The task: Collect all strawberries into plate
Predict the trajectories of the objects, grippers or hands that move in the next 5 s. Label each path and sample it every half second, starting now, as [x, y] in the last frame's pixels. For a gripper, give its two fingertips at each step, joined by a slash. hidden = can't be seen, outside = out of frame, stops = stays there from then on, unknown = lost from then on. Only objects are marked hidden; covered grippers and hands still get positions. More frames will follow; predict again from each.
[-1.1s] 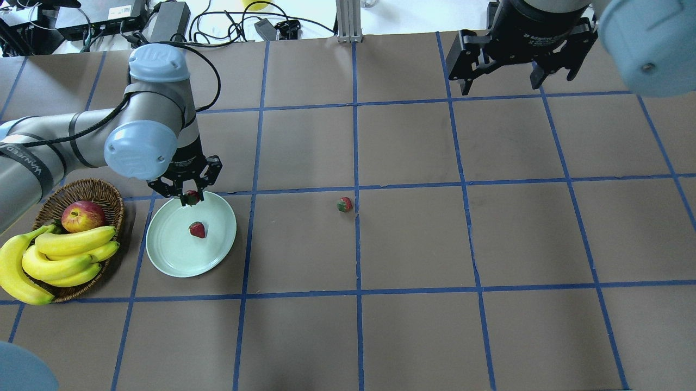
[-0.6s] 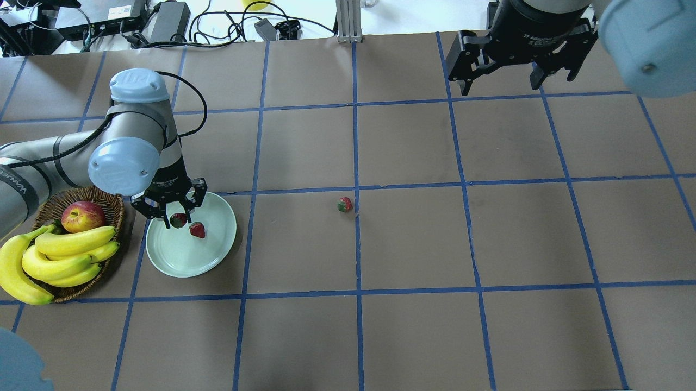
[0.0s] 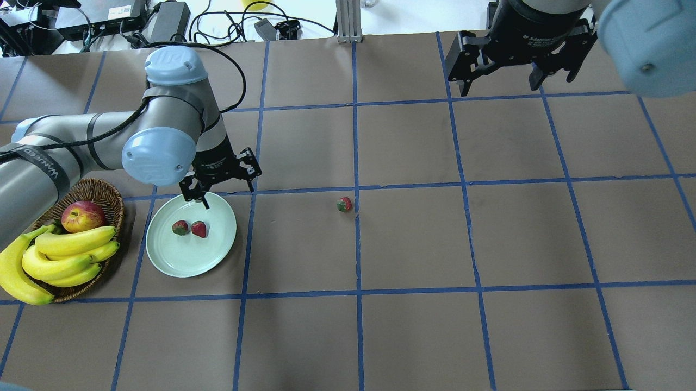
red strawberry: [198, 229] [198, 229] [198, 229] [198, 229] [198, 229] [198, 229] [198, 229] [192, 233] [186, 237] stops
red strawberry: [345, 204] [345, 204] [345, 204] [345, 204] [338, 203] [286, 195] [233, 188] [218, 206] [209, 228] [206, 235] [206, 235]
robot's left gripper: [208, 206]/[248, 190] [284, 192]/[318, 168] [319, 210]/[351, 187] [332, 216]/[354, 202] [336, 208]/[347, 201] [295, 192]/[308, 186] [225, 195]/[239, 191] [199, 214]/[223, 209] [186, 184]/[231, 173] [211, 140]/[258, 125] [180, 130]/[234, 122]

